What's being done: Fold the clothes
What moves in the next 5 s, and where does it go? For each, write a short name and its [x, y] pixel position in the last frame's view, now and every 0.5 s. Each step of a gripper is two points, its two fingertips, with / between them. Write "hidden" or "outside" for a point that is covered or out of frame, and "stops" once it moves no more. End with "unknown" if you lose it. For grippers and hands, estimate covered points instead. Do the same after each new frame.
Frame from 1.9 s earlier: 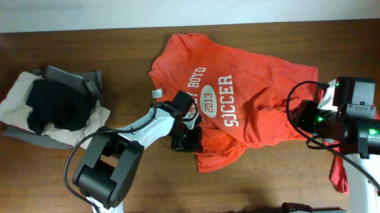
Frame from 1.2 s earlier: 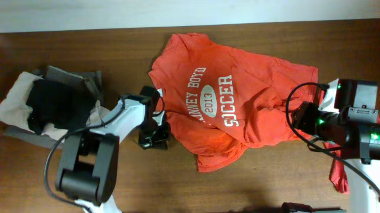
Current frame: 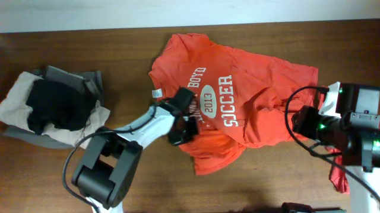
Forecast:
orange soccer T-shirt: [226, 101] [219, 105] [213, 109] [213, 109] [214, 109] [217, 108] [207, 110] [195, 111] [196, 110] [200, 105] [201, 104]
robot's left gripper: [190, 141]/[190, 141] [152, 148]/[152, 148] [130, 137]/[130, 137] [158, 94]/[158, 94] [157, 103]/[157, 103] [152, 103]/[152, 103] [126, 106]/[126, 106] [130, 106]/[130, 106] [132, 84]/[132, 84] [135, 83]/[136, 83] [130, 83]/[141, 84]
robot's right gripper: [294, 117]/[307, 123] [293, 117]/[309, 123] [268, 130]/[285, 139] [258, 150]/[276, 160] [266, 158]/[268, 159] [286, 155]/[290, 156] [270, 134]/[293, 145] [270, 104]/[277, 106] [270, 87]/[270, 87] [279, 76]/[280, 76] [289, 83]/[297, 87]

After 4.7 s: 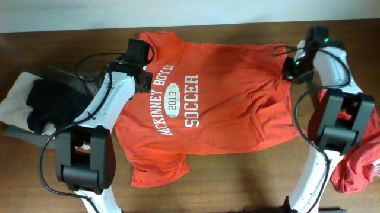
orange soccer T-shirt: [201, 104] [201, 104] [201, 104] [201, 104] [201, 104] [204, 106] [208, 111] [209, 110] [210, 109] stops
robot's left gripper: [134, 83]/[138, 84] [131, 84]/[142, 86] [124, 72]/[137, 75] [112, 67]/[130, 69] [112, 67]/[130, 68] [112, 67]/[130, 68] [111, 67]/[131, 67] [121, 67]/[138, 68] [143, 81]/[156, 84] [143, 79]/[157, 82] [153, 61]/[155, 62]
robot's right gripper: [283, 77]/[287, 79] [296, 91]/[306, 95] [307, 89]/[334, 96] [280, 125]/[305, 141] [284, 135]/[289, 139] [292, 155]/[293, 156] [292, 156]/[298, 161] [290, 120]/[292, 121] [279, 110]/[280, 111] [283, 100]/[285, 101] [286, 77]/[286, 77]

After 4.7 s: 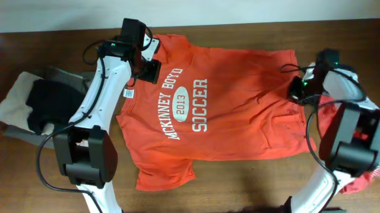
robot's left gripper: [144, 71]/[159, 75] [158, 69]/[158, 69] [164, 79]/[164, 79] [159, 73]/[159, 73] [138, 59]/[140, 59] [108, 34]/[111, 34] [56, 58]/[71, 58] [109, 113]/[119, 113] [131, 159]/[141, 158] [142, 167]/[153, 165] [138, 178]/[157, 166]
robot's right gripper: [287, 98]/[290, 99] [272, 73]/[272, 73] [266, 78]/[266, 78] [266, 66]/[266, 66] [278, 65]/[284, 67] [318, 43]/[331, 46] [315, 82]/[353, 89] [294, 101]/[325, 113] [277, 126]/[303, 140] [267, 138]/[291, 152] [267, 137]/[291, 151]

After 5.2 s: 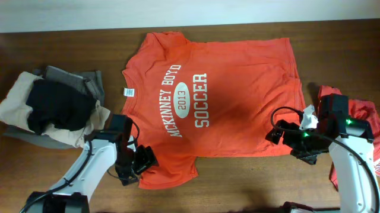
orange soccer T-shirt: [212, 103] [212, 103] [212, 104] [212, 104] [212, 104] [212, 103] [212, 102] [213, 103] [214, 110] [214, 114] [214, 115]
robot's left gripper: [139, 180]/[158, 166] [151, 183]/[156, 178] [153, 185]/[154, 184] [151, 179]/[153, 178] [150, 180]/[151, 179] [148, 168]/[150, 167] [145, 163]/[147, 162] [144, 163]/[146, 162] [140, 168]/[142, 167] [135, 155]/[138, 155] [143, 154]/[147, 153]
robot's right gripper: [267, 137]/[291, 151] [269, 134]/[293, 148] [277, 130]/[302, 144] [294, 140]/[310, 157] [300, 145]/[308, 153] [304, 149]/[304, 149] [298, 135]/[316, 155] [302, 149]/[302, 150] [311, 150]/[311, 150] [312, 152]/[312, 152] [298, 135]/[299, 135]

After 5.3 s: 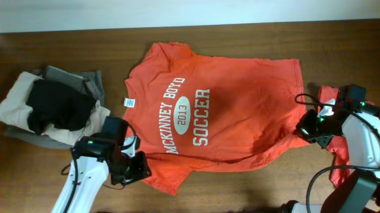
orange soccer T-shirt: [213, 115] [213, 115] [213, 115] [213, 113] [214, 107] [214, 101] stops
robot's left gripper: [142, 177]/[151, 174] [141, 186]/[157, 180] [151, 183]/[155, 181] [152, 169]/[153, 168] [149, 140]/[152, 140] [154, 109]/[158, 108] [148, 117]/[160, 116] [157, 129]/[165, 129] [165, 113]/[167, 113] [156, 127]/[162, 127] [164, 108]/[166, 108]
robot's right gripper: [295, 133]/[295, 133] [296, 132]/[296, 132] [296, 132]/[296, 132] [296, 131]/[296, 131] [298, 125]/[298, 125] [296, 109]/[296, 109] [287, 106]/[296, 115] [289, 113]/[300, 125] [295, 108]/[306, 120] stops

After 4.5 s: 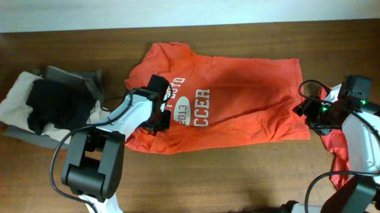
robot's left gripper: [156, 127]/[162, 127] [165, 106]/[167, 106] [156, 115]/[165, 116] [160, 126]/[163, 126] [170, 111]/[172, 111] [155, 120]/[165, 121] [166, 129]/[166, 129] [174, 109]/[174, 109] [177, 97]/[180, 98] [149, 117]/[164, 119] [150, 126]/[161, 128]

